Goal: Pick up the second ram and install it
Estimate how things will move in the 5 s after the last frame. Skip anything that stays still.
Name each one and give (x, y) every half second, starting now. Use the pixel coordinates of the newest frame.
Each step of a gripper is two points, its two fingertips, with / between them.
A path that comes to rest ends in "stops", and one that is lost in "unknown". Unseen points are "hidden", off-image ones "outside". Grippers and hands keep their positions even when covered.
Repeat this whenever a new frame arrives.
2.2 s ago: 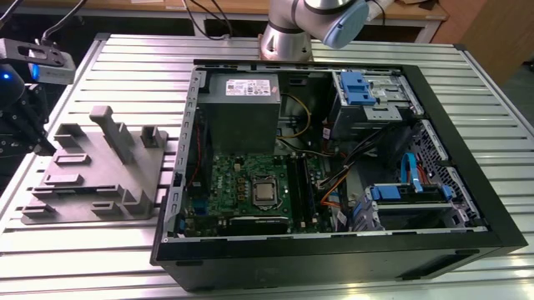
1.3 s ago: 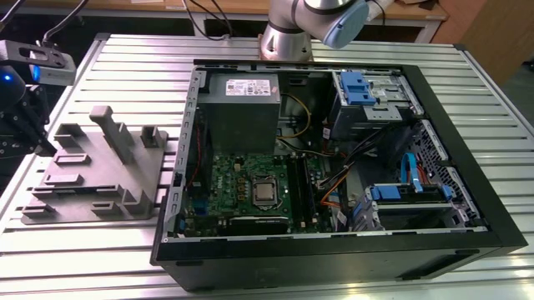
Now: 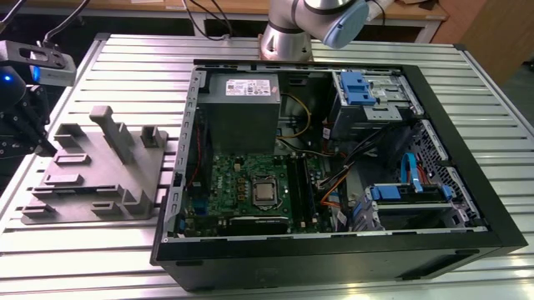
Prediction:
gripper: (50, 154)/(50, 154) (50, 154)/(50, 155) (51, 152)/(49, 156) (52, 150)/(48, 159) (53, 150)/(47, 159) (54, 146)/(45, 163) (54, 146)/(45, 163) (54, 147)/(46, 163) (55, 147)/(46, 164) stops

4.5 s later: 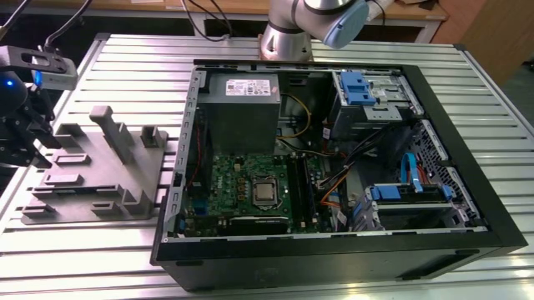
gripper: (55, 149)/(47, 166) (55, 151)/(47, 168) (56, 153)/(48, 170) (57, 155)/(49, 172) (58, 157)/(50, 174) (60, 160)/(52, 176) (62, 162)/(54, 178) (64, 164)/(56, 180) stops

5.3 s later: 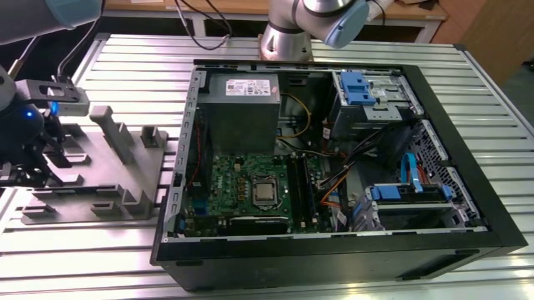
gripper: (66, 168)/(59, 184) (67, 170)/(60, 186) (68, 171)/(62, 187) (70, 172)/(64, 188) (71, 173)/(65, 190) (72, 175)/(66, 191) (74, 177)/(68, 193) stops

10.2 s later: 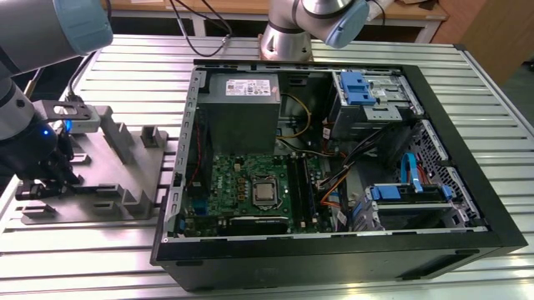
RAM stick: (75, 191) (75, 190) (75, 189) (75, 189) (75, 189) (74, 188) (73, 188) (72, 187) (71, 186) (69, 182) (67, 179)
gripper: (74, 184)/(72, 192) (74, 186)/(72, 191) (73, 188)/(73, 188) (73, 188)/(73, 188) (73, 188)/(73, 188) (73, 188)/(73, 188) (73, 188)/(73, 188) (71, 186)/(71, 186) (68, 184)/(68, 184) (65, 181)/(65, 181) (62, 177)/(62, 177)

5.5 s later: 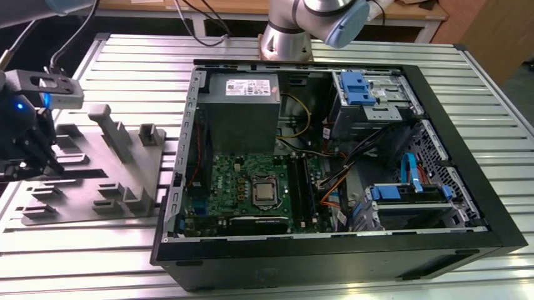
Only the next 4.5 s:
RAM stick: (64, 175) (58, 169) (52, 162) (46, 155) (38, 147) (30, 138) (21, 129) (12, 118) (8, 114) (8, 114)
gripper: (57, 173)/(57, 173) (50, 167)/(50, 167) (43, 159)/(43, 159) (35, 152)/(35, 152) (27, 144)/(27, 144) (18, 135)/(18, 135) (6, 124)/(6, 124) outside stops

